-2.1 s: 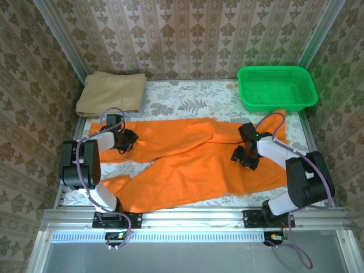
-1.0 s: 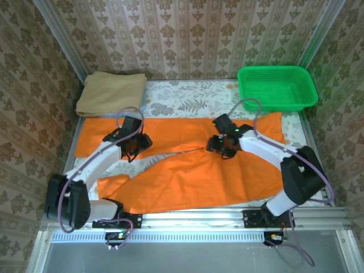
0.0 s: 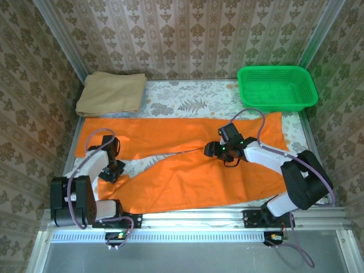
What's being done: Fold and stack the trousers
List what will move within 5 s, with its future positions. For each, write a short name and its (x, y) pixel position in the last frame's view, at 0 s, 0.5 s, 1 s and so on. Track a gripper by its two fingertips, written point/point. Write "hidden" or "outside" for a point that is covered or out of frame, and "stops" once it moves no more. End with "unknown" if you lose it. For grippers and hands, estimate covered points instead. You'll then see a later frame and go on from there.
robot's left gripper: (114, 180)/(117, 176) (109, 169)/(109, 169) (90, 163)/(90, 163) (71, 163)/(72, 162) (71, 175)/(74, 164) (116, 157)/(123, 150) (129, 143)/(135, 137) (131, 145)/(135, 139) (117, 145)/(126, 135) (108, 171)/(114, 159) (115, 154)/(121, 142)
robot's right gripper: (206, 152)/(218, 155) (211, 147)/(222, 150) (216, 147)/(228, 151) (218, 147)/(229, 151) (218, 146)/(230, 150) (227, 135)/(239, 140) (240, 126)/(251, 133) (249, 133)/(260, 140) (245, 124)/(258, 130) (236, 132)/(249, 137) (237, 130)/(250, 135)

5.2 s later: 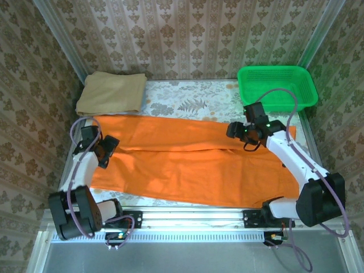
robot's left gripper: (107, 159)/(115, 144) (118, 178)/(128, 164) (118, 188)/(127, 174) (97, 126)/(105, 116) (92, 120)/(100, 115) (94, 122)/(105, 120) (88, 121)/(100, 118) (98, 120)/(100, 120) (95, 123)/(95, 122) stops
robot's right gripper: (230, 132)/(244, 137) (206, 172)/(219, 173) (216, 180)/(229, 182) (220, 145)/(233, 148) (229, 142)/(241, 146) (226, 140)/(238, 145) (227, 138)/(240, 143) (230, 136)/(242, 141) (243, 130)/(255, 137) (281, 123)/(293, 132) (292, 126)/(303, 136)

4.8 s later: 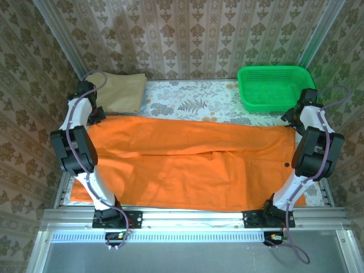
orange trousers: (189, 165) (189, 165) (189, 165) (189, 164) (189, 165) (189, 167) (188, 169) (187, 171) stops
robot's left gripper: (94, 123)/(95, 123) (99, 121)/(99, 121) (99, 121)/(99, 121) (97, 118)/(97, 118) (79, 124)/(79, 124) (62, 135)/(62, 135) (78, 133)/(78, 133) (113, 131)/(113, 130) (118, 133)/(118, 133) (116, 131)/(116, 131) (107, 137)/(107, 136)
robot's right gripper: (288, 121)/(299, 130) (287, 126)/(297, 137) (283, 122)/(291, 130) (287, 124)/(288, 124) (298, 123)/(298, 123) (306, 129)/(306, 130) (289, 144)/(289, 145) (273, 164)/(273, 164) (276, 167)/(279, 172) (249, 148)/(258, 156) (202, 121)/(212, 115)

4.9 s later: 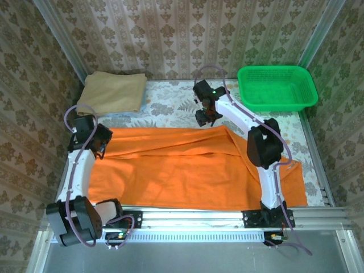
robot's left gripper: (108, 135)/(108, 135) (103, 142)/(105, 138) (90, 143)/(93, 134) (100, 142)/(107, 132) (83, 141)/(93, 129) (91, 144)/(98, 136) (95, 138)/(95, 138) (90, 129)/(91, 128) (88, 125)/(88, 125) stops
robot's right gripper: (203, 121)/(214, 117) (195, 125)/(202, 119) (207, 124)/(217, 120) (213, 121)/(224, 119) (216, 120)/(229, 119) (218, 120)/(231, 118) (219, 117)/(232, 116) (219, 118)/(232, 117) (222, 126)/(232, 124) (223, 129)/(228, 128) (226, 126)/(227, 126)

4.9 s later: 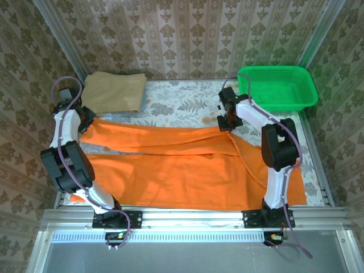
orange trousers: (185, 170) (184, 168) (185, 176) (187, 179) (187, 180) stops
robot's left gripper: (88, 123)/(89, 122) (85, 123)/(85, 123) (82, 146)/(83, 145) (72, 168)/(76, 156) (92, 162)/(98, 150) (96, 168)/(100, 161) (98, 164)/(98, 164) (91, 162)/(91, 162) (85, 182)/(85, 181) (79, 184)/(79, 183) (79, 187)/(81, 177)
robot's right gripper: (226, 129)/(226, 129) (229, 129)/(230, 129) (223, 158)/(224, 158) (230, 165)/(231, 165) (229, 168)/(229, 168) (228, 169)/(229, 169) (228, 169)/(229, 169) (227, 170)/(228, 170) (226, 189)/(226, 189) (230, 193)/(231, 192) (226, 197)/(234, 195)

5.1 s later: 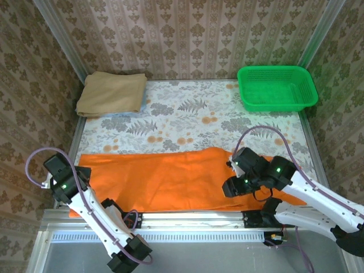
orange trousers: (187, 182) (187, 182) (187, 182) (185, 176) (182, 167) (179, 157) (179, 155) stops
robot's left gripper: (80, 187)/(83, 174) (119, 146)/(126, 138) (115, 160)/(122, 150) (117, 168)/(122, 159) (115, 147)/(119, 138) (111, 141)/(116, 131) (143, 140)/(152, 133) (146, 149)/(155, 143) (147, 152)/(155, 145) (146, 151)/(155, 144) (145, 150)/(153, 142)
robot's right gripper: (225, 192)/(234, 190) (253, 148)/(261, 152) (220, 161)/(228, 163) (216, 167)/(224, 169) (209, 147)/(216, 149) (230, 130)/(238, 133) (246, 161)/(252, 165) (244, 160)/(250, 165) (245, 163)/(252, 170) (247, 163)/(248, 164) (281, 153)/(282, 154)

